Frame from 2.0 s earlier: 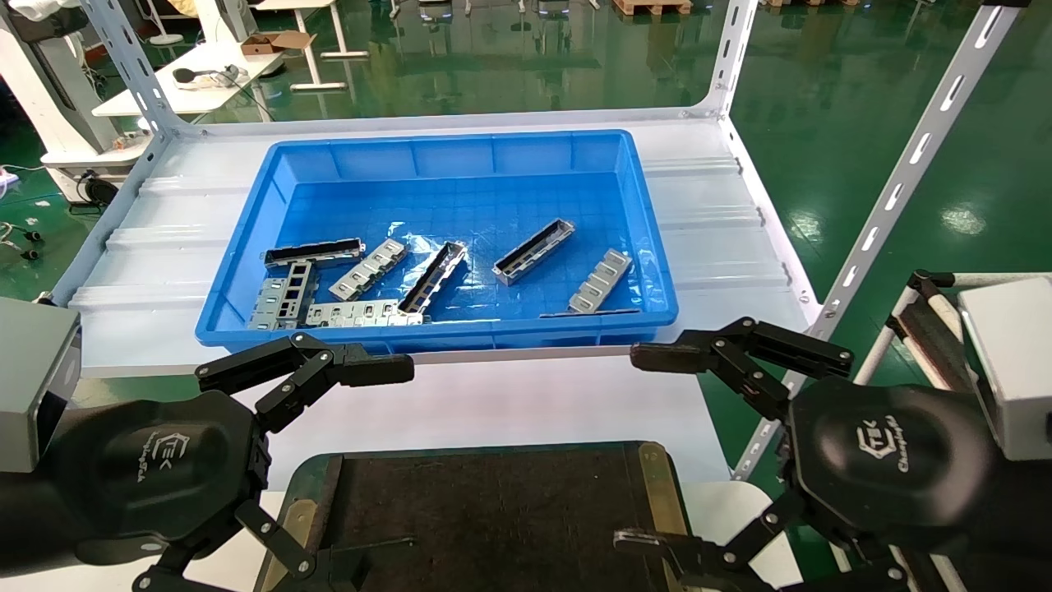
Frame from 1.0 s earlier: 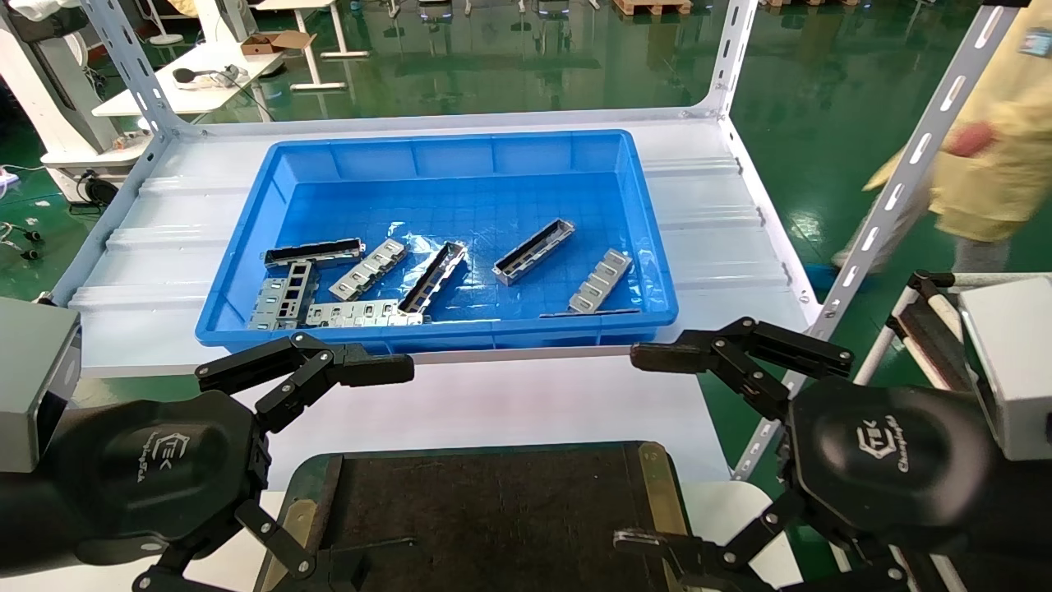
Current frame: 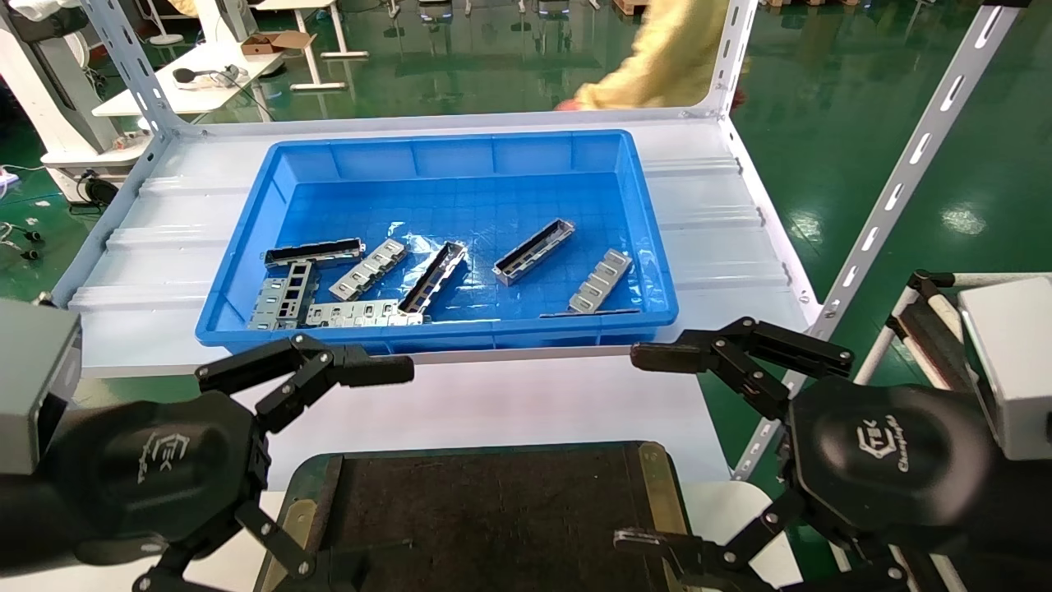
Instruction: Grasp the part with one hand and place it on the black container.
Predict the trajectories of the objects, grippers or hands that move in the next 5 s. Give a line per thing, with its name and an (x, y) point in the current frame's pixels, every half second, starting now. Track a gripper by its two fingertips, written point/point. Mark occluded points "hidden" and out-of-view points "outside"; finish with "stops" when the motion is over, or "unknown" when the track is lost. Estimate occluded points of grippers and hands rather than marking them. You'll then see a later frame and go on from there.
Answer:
silver metal bracket: (534, 252) (534, 252) (534, 252) (534, 252) (534, 252) (534, 252) (534, 252) (534, 252) (539, 249) (556, 241) (585, 244)
robot's left gripper: (395, 524)/(393, 380) (453, 431)/(434, 315) (510, 312)/(475, 235) (540, 264)/(500, 211) (551, 252)/(509, 208) (542, 263)/(498, 224) (542, 272)/(499, 236) (539, 276)/(505, 249) (534, 271)/(517, 258) (543, 237)/(531, 228) (564, 239)/(554, 225)
robot's right gripper: (631, 542)/(630, 354) (631, 542)/(631, 354) (631, 542)/(631, 354) (631, 542)/(630, 354) (631, 542)/(630, 354) (631, 542)/(630, 354) (628, 539)/(629, 356) (613, 513)/(616, 371) (597, 469)/(600, 404) (594, 443)/(595, 427) (594, 439)/(594, 430)

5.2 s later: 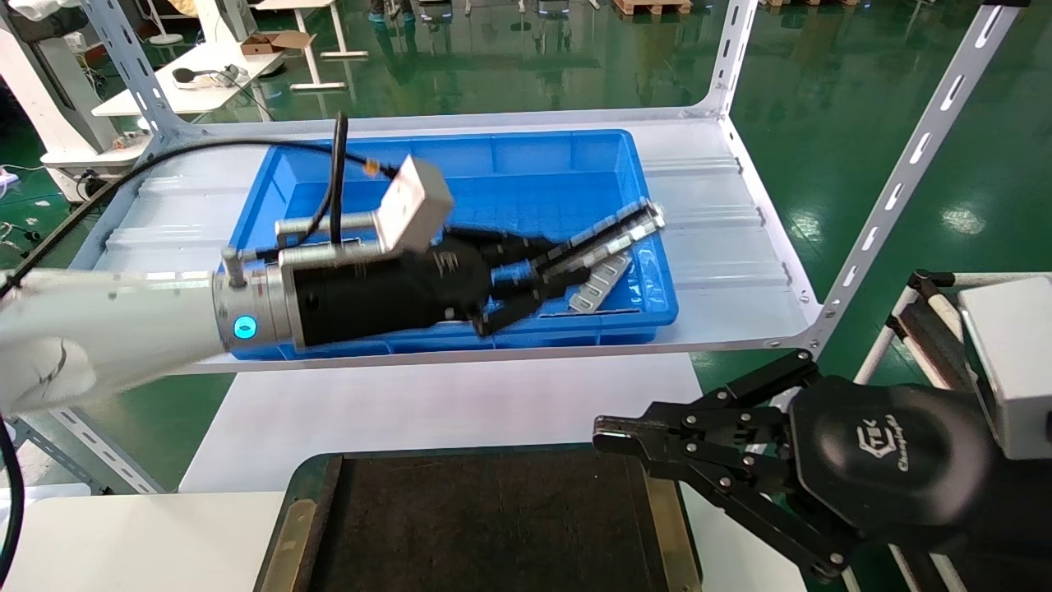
silver metal bracket: (597, 245) (595, 483) (561, 502) (526, 520) (519, 504) (520, 505) (520, 511) (517, 517) stops
robot's left gripper: (575, 285)/(566, 268) (587, 494)/(578, 474) (563, 581)/(550, 568) (535, 541)/(521, 538) (527, 527)/(512, 527) (528, 530)/(514, 530) (525, 536)/(511, 536) (521, 544)/(507, 544) (527, 540)/(507, 541) (526, 542)/(488, 533) (493, 582)/(448, 539)
robot's right gripper: (594, 439)/(594, 430) (594, 439)/(594, 430) (594, 439)/(594, 430) (594, 439)/(594, 430) (594, 439)/(594, 430) (594, 439)/(594, 430) (594, 439)/(594, 430) (594, 439)/(594, 430) (595, 454)/(596, 417) (605, 495)/(608, 384) (623, 530)/(624, 361)

